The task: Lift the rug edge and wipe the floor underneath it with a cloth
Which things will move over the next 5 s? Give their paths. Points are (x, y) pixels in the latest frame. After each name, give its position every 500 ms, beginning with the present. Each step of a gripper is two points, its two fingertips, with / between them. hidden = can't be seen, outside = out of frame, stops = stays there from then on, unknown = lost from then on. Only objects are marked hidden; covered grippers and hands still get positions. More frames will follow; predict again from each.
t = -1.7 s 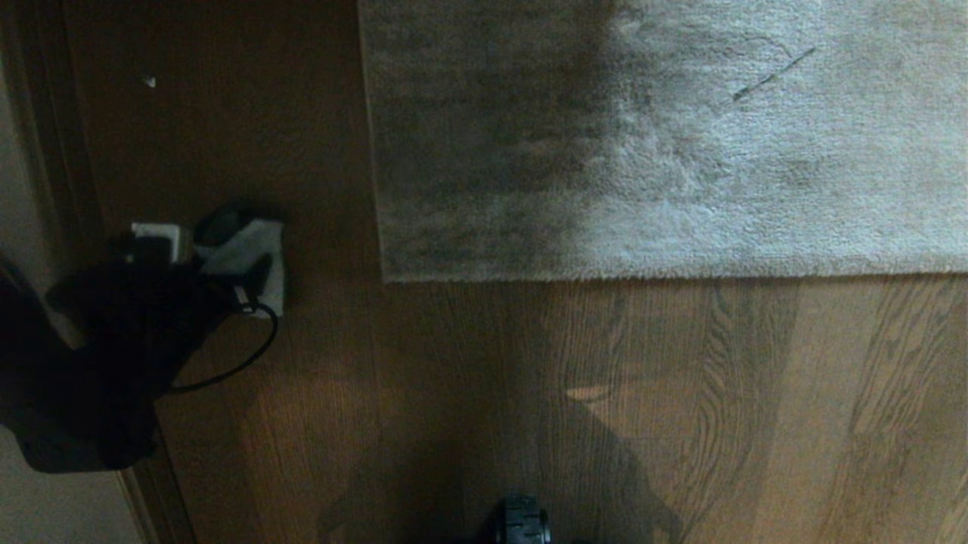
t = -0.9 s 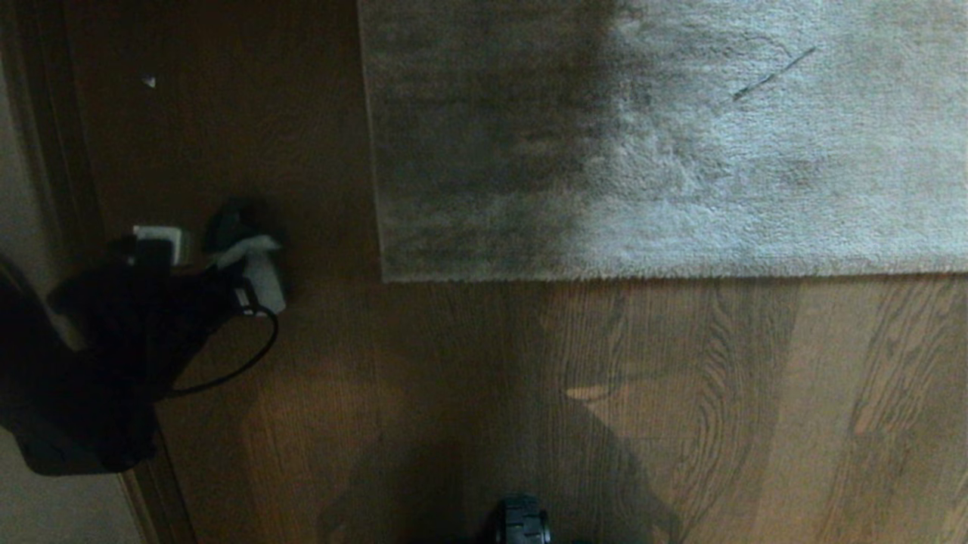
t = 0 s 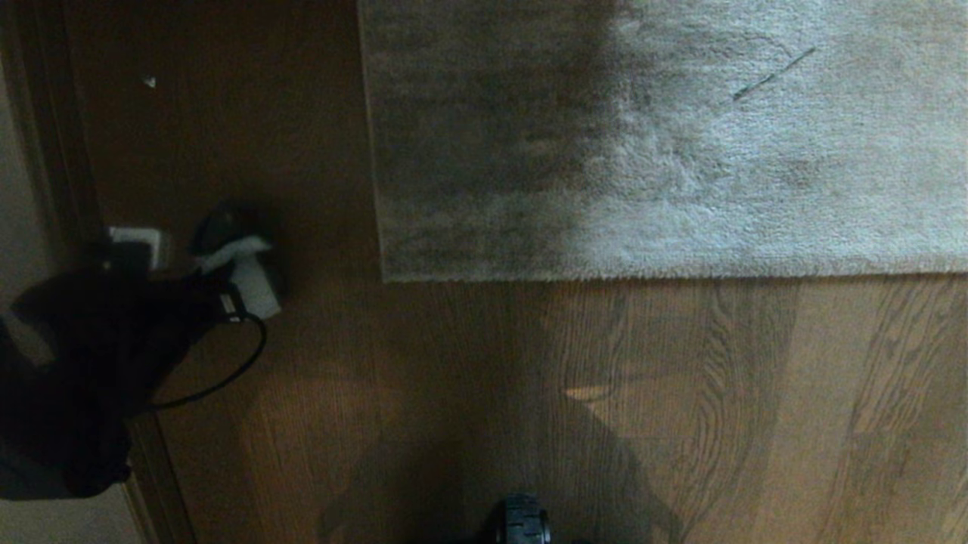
grey and green cloth: (239, 260) (217, 271) (197, 296) (179, 343) (159, 397) (137, 458) (119, 512) (125, 515) (115, 514) (94, 512) (94, 512)
robot's left gripper: (232, 263)/(236, 263) (209, 262)/(213, 262) (189, 296)/(193, 296) (171, 337)/(177, 337) (149, 388)/(154, 388) (106, 494)/(112, 495) outside outside outside outside outside

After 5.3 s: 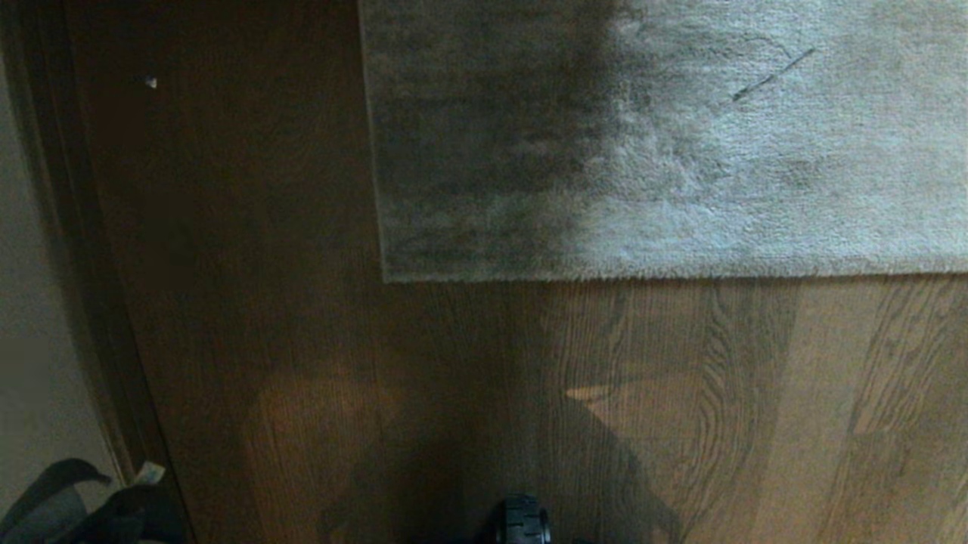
robot's right gripper: outside outside outside outside (891, 469)/(892, 467) (724, 474)/(725, 473) (696, 377)/(698, 377) (679, 333)/(681, 334) (622, 310)/(652, 330) (583, 295)/(624, 325) (556, 267)/(600, 300)

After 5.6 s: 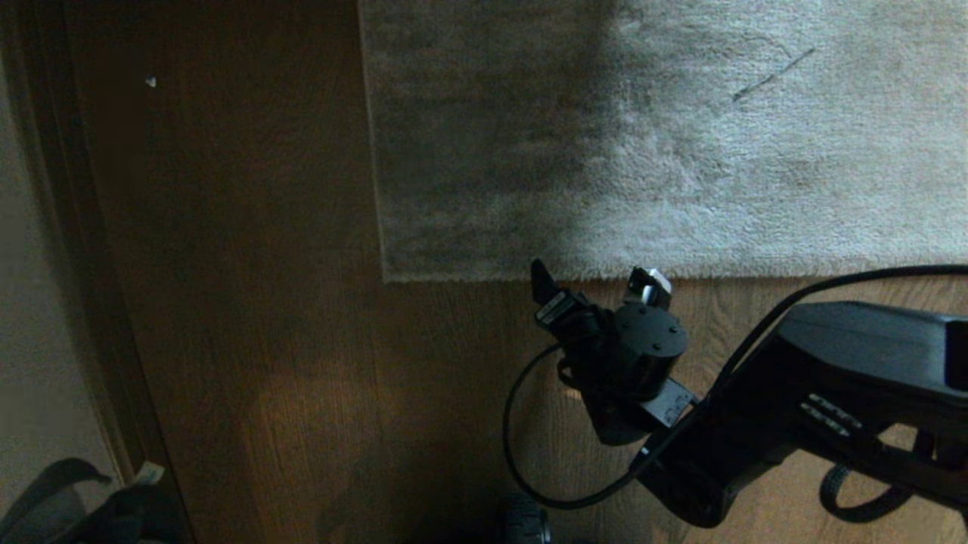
grey plush rug: (669, 139) (669, 139) (669, 139) (669, 137) (670, 133) (673, 130) (675, 128) (673, 131) (675, 128) (682, 106) (682, 84)
robot's right gripper: (537, 261)/(581, 295) (529, 262)/(574, 295) (524, 254)/(569, 287) (529, 233)/(575, 266) (536, 200)/(583, 235) (546, 199)/(597, 233) (566, 199)/(618, 234) (580, 215)/(637, 244) (595, 202)/(652, 233) (615, 106)/(665, 154) (591, 45)/(637, 107)

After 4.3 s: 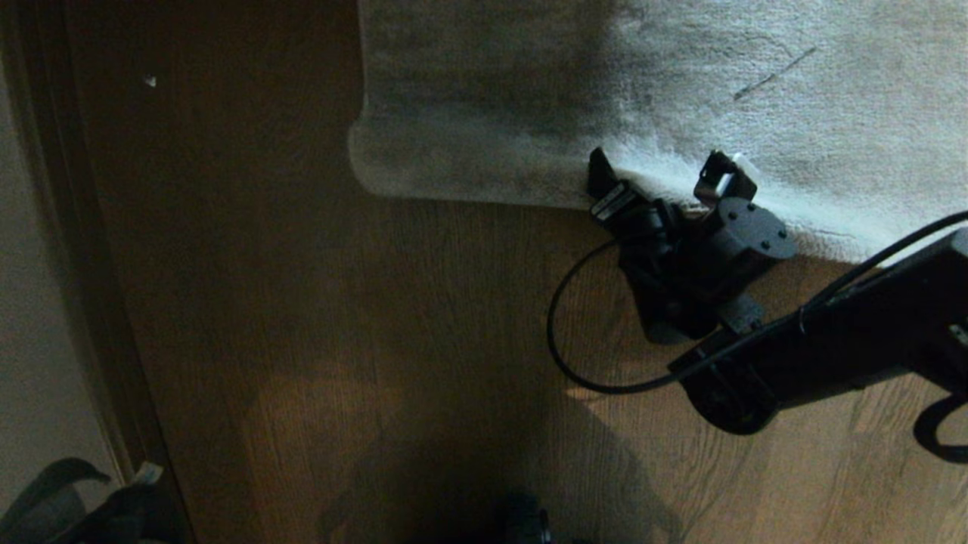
grey plush rug: (682, 116) (681, 85) (686, 86) (700, 90) (713, 98) (709, 110) (705, 115) (701, 117) stops
robot's right gripper: (607, 143)/(659, 184) (610, 54)/(656, 113) (571, 42)/(618, 105) (536, 35)/(588, 103) (477, 18)/(540, 98) (437, 43)/(505, 121) (458, 33)/(485, 129) (450, 27)/(463, 128) (442, 37)/(444, 135) (432, 89)/(435, 134) (430, 126)/(431, 139)

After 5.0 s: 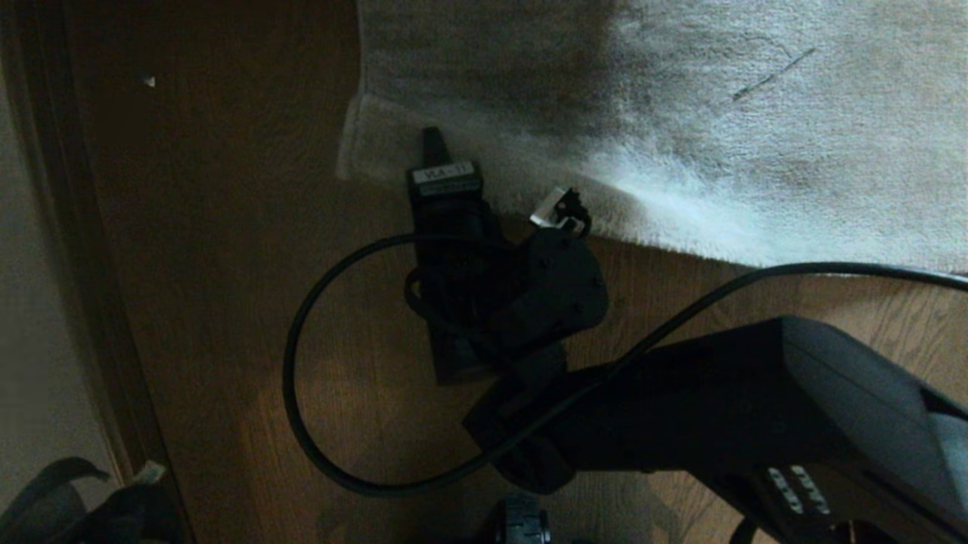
grey and green cloth: (94, 512) (94, 512) (94, 512) (94, 512) (94, 512) (94, 512) (92, 510) (90, 508) (88, 505) (86, 502) (83, 488)
grey plush rug: (696, 121) (699, 119) (723, 114) (742, 110) (751, 102) (761, 93) stops
robot's right gripper: (430, 126)/(431, 139) (441, 118)/(442, 131) (487, 60)/(487, 76) outside outside outside outside outside stops

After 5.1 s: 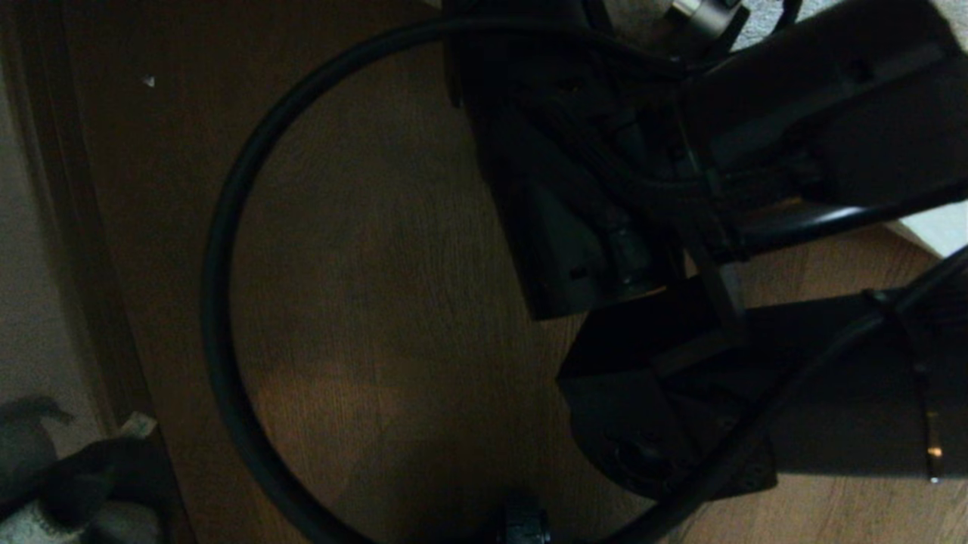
grey and green cloth: (82, 484) (125, 447) (169, 410) (217, 375) (280, 343) (347, 291) (408, 229) (427, 199) (419, 169) (392, 141) (349, 128)
robot's left gripper: (18, 541)/(23, 542) (63, 452)/(68, 453) (143, 377)/(148, 378) (208, 366)/(212, 368) (264, 339)/(268, 340) (350, 287)/(353, 288) (409, 225)/(413, 225) (422, 204)/(425, 203) (416, 174)/(419, 173) (386, 147)/(388, 146) (345, 133)/(348, 131)

